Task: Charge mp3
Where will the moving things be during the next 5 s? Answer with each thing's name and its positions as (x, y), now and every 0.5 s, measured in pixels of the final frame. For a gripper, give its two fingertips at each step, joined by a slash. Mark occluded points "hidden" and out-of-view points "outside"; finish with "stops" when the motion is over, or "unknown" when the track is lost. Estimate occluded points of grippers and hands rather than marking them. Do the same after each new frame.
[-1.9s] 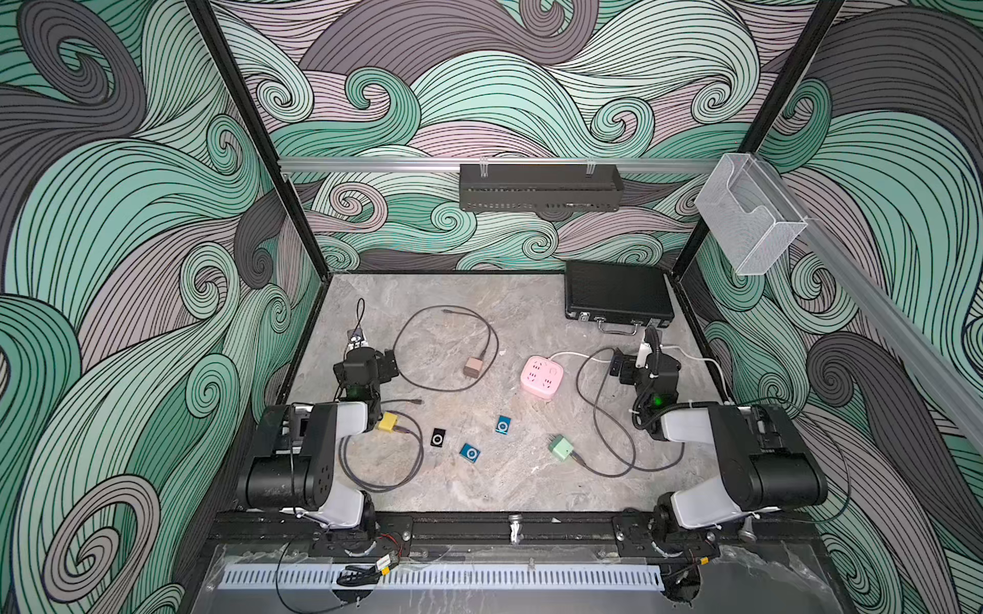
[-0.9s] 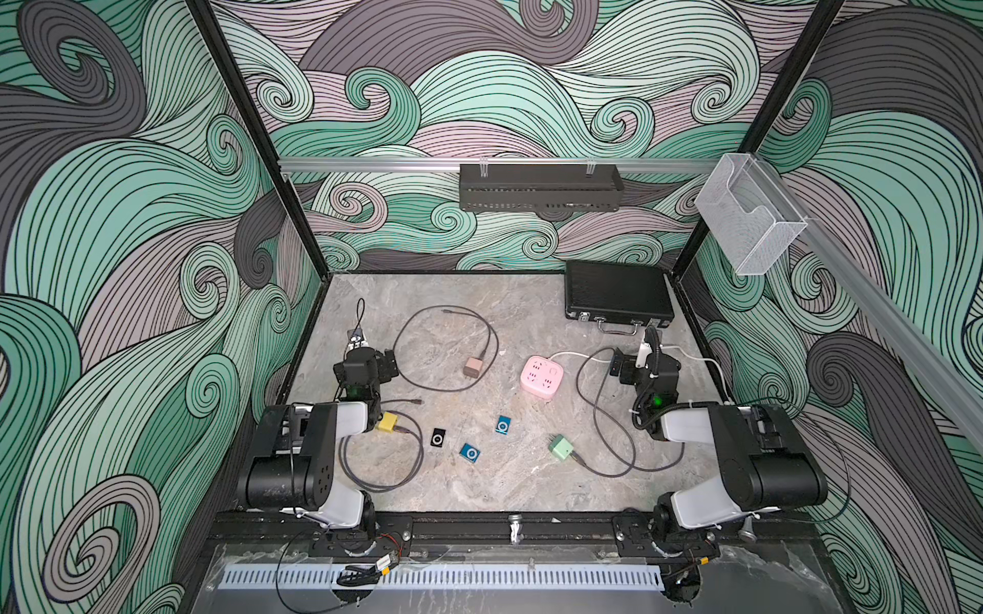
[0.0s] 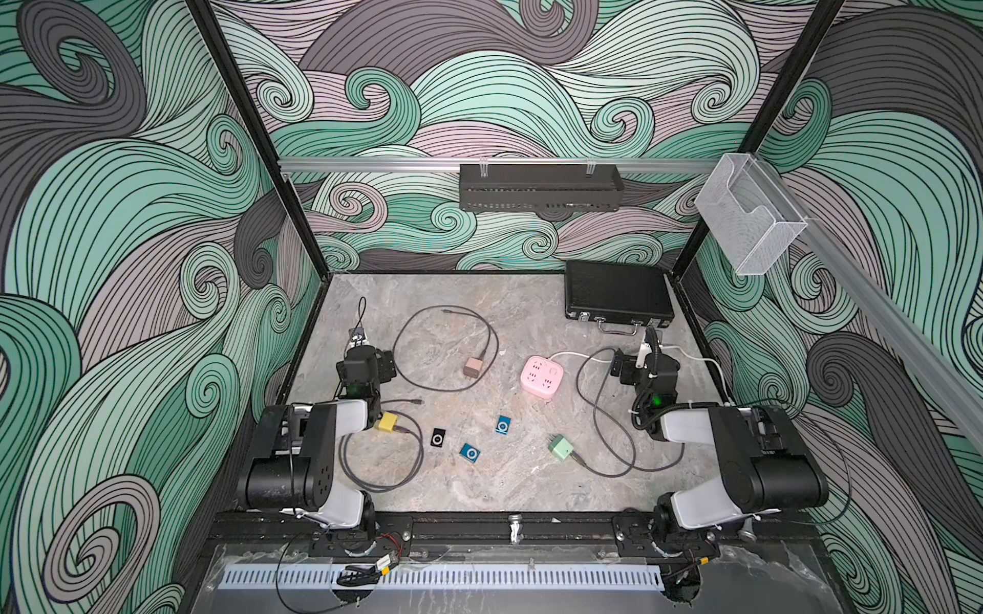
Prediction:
grey charging cable: (619, 424) (619, 424) (619, 424) (619, 424) (619, 424) (619, 424) (619, 424) (619, 424) (610, 425) (604, 418) (597, 414)
robot's left gripper: (352, 360)/(383, 353) (351, 313)/(383, 307) (378, 333)/(409, 328) (433, 373)/(464, 367) (508, 420)/(543, 413) (535, 441)/(571, 433) (540, 459)/(573, 449) (543, 460)/(569, 449) (539, 448)/(551, 443) (528, 421)/(541, 416) (516, 387)/(530, 383)
robot's right gripper: (619, 350)/(656, 355) (624, 328)/(662, 331) (645, 326)/(688, 334) (630, 369)/(670, 383) (627, 408)/(663, 425) (631, 413)/(664, 430) (629, 415)/(659, 430) (633, 418)/(662, 433) (625, 415)/(653, 430) (611, 407)/(636, 420) (598, 400)/(624, 411)

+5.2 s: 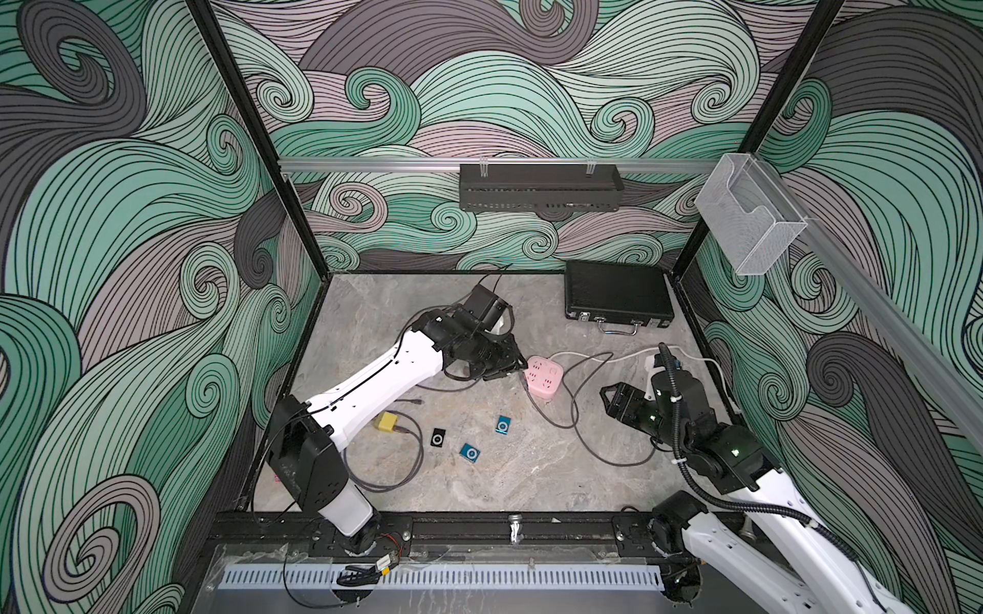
green charger plug: hidden (519, 364) (520, 357) (493, 335) (451, 318) (453, 327) (487, 351) (508, 365) hidden hidden (524, 298)
grey charging cable: (594, 413) (590, 413) (588, 412) (589, 384) (573, 349) (571, 345) (587, 360) (599, 359) (605, 335) (591, 353) (598, 378)
robot's left gripper: (512, 373)/(525, 368) (516, 373)/(529, 369) (519, 368)/(531, 364) (494, 342)/(506, 339) (438, 320)/(450, 316) (440, 322)/(452, 317) (473, 344)/(484, 343) (530, 384)/(542, 383) (552, 334)/(563, 331) (530, 288)/(542, 285) (514, 304)/(526, 301)
robot's right gripper: (601, 391)/(627, 403) (586, 382)/(613, 394) (580, 374)/(589, 377) (599, 338)/(600, 338) (640, 293)/(641, 294) (653, 312)/(654, 312) (658, 316)/(659, 316) (632, 283)/(633, 284) (624, 291)/(625, 292) (611, 340)/(612, 340) (628, 369)/(629, 369)

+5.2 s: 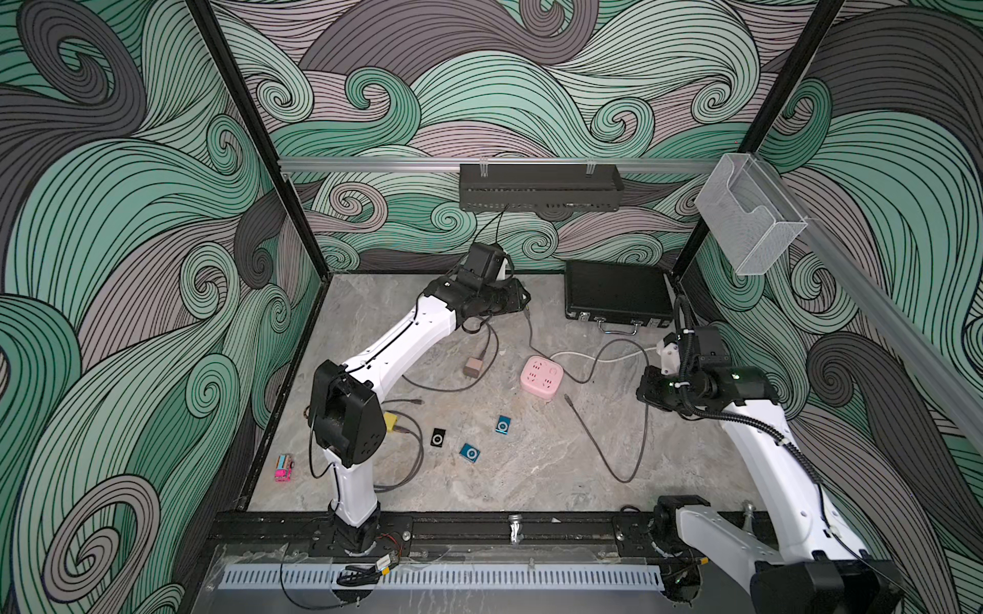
green charger plug: (524, 298) (539, 282) (556, 272) (558, 281) (556, 300) (556, 308) (557, 311) (561, 313) (564, 316) (565, 318) (572, 315)
grey charging cable: (601, 388) (604, 379) (622, 385) (624, 391) (626, 397) (628, 400) stops
robot's left gripper: (516, 301)/(528, 299) (532, 290)/(544, 287) (552, 276)/(564, 273) (553, 289)/(565, 284) (555, 311)/(566, 304) (560, 317)/(570, 308) (561, 319)/(570, 310) (562, 318)/(570, 309) (565, 324)/(572, 314) (564, 324)/(571, 314) (548, 333)/(561, 318)
robot's right gripper: (638, 392)/(639, 393) (637, 376)/(654, 385) (658, 330)/(690, 345) (606, 340)/(630, 347) (569, 325)/(592, 324) (557, 316)/(573, 314) (554, 316)/(565, 314) (555, 313)/(563, 313) (560, 316)/(570, 315) stops

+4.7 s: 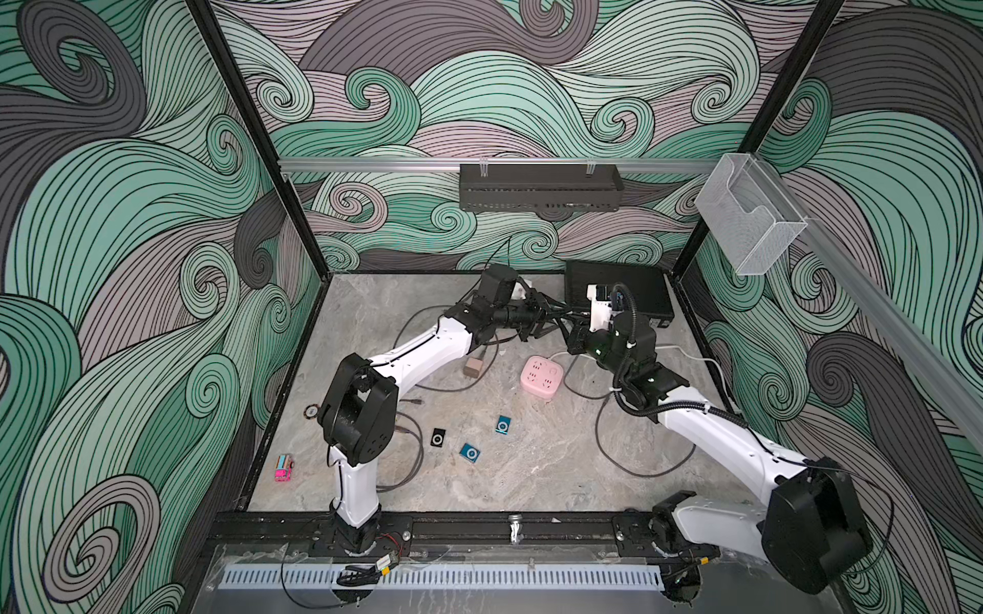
green charger plug: (565, 318) (576, 313) hidden hidden (541, 362) (539, 362) (537, 362) stops
robot's left gripper: (564, 324)/(570, 313) (517, 328)/(531, 314) (468, 335)/(486, 327) (465, 339)/(483, 333) (460, 337)/(478, 330) (458, 336)/(476, 329) (457, 336)/(475, 329) (457, 336)/(475, 329) (457, 337)/(475, 330) (453, 347)/(471, 340) (451, 373)/(470, 369)
robot's right gripper: (559, 315)/(566, 314) (574, 318)/(582, 317) (570, 363)/(579, 362) (544, 355)/(551, 351) (543, 365)/(547, 359) (542, 366)/(545, 359) (541, 361)/(544, 354) (539, 364)/(542, 357) (538, 364)/(541, 357) (523, 350)/(532, 336) (539, 346)/(550, 335)

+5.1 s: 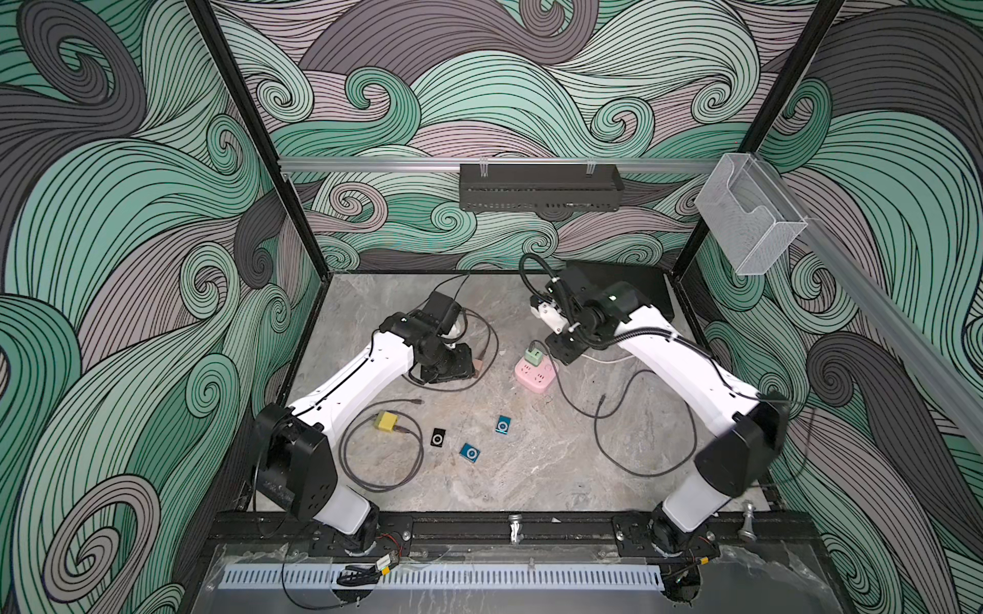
grey charging cable: (625, 411) (625, 411) (625, 411) (621, 413) (610, 418) (600, 423) stops
robot's left gripper: (453, 377)/(473, 374) (453, 373)/(473, 371) (451, 369)/(472, 367) (452, 369)/(472, 366) (457, 372)/(477, 368) (482, 388)/(498, 383) (490, 390)/(504, 386) (494, 398)/(506, 394) (499, 398)/(507, 395) stops
robot's right gripper: (554, 355)/(566, 345) (596, 433)/(612, 431) (592, 441)/(606, 441) (593, 440)/(595, 440) (564, 449)/(565, 449) (540, 458)/(540, 457) (535, 454)/(535, 454) stops

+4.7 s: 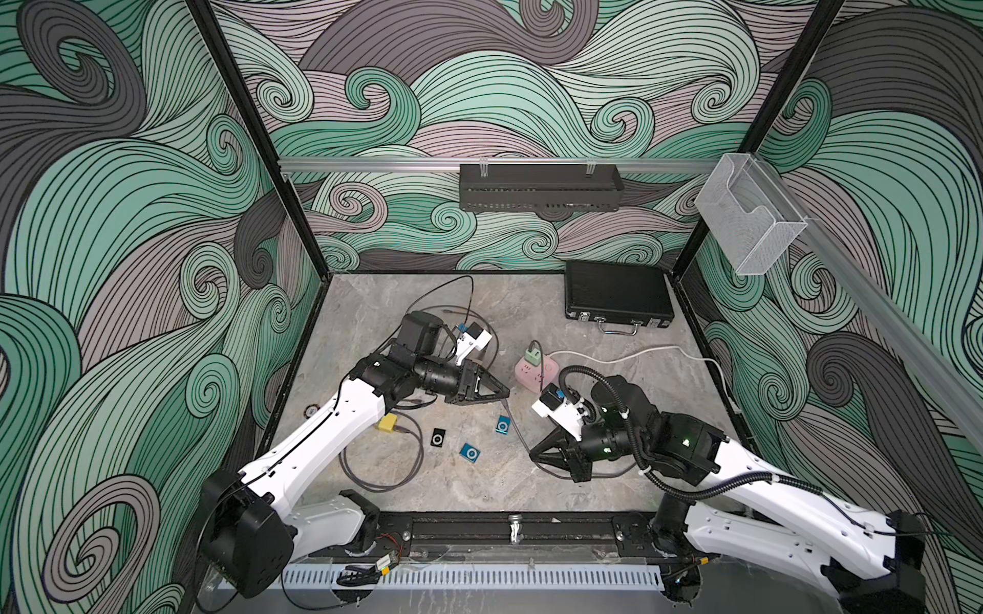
robot's left gripper: (504, 397)/(508, 395) (506, 401)/(509, 400) (508, 402)/(510, 402) (512, 405)/(512, 405) (515, 404)/(515, 404) (521, 396)/(522, 397) (514, 377)/(517, 383) (516, 385)/(519, 388) (520, 399)/(522, 402) stops
robot's right gripper: (531, 457)/(531, 457) (530, 457)/(530, 457) (530, 461)/(530, 461) (531, 466)/(534, 455) (515, 440)/(522, 416) (513, 415)/(513, 414) (514, 423)/(515, 423) (515, 430)/(515, 429) (513, 431)/(514, 430) (514, 435)/(514, 434) (516, 439)/(519, 425)

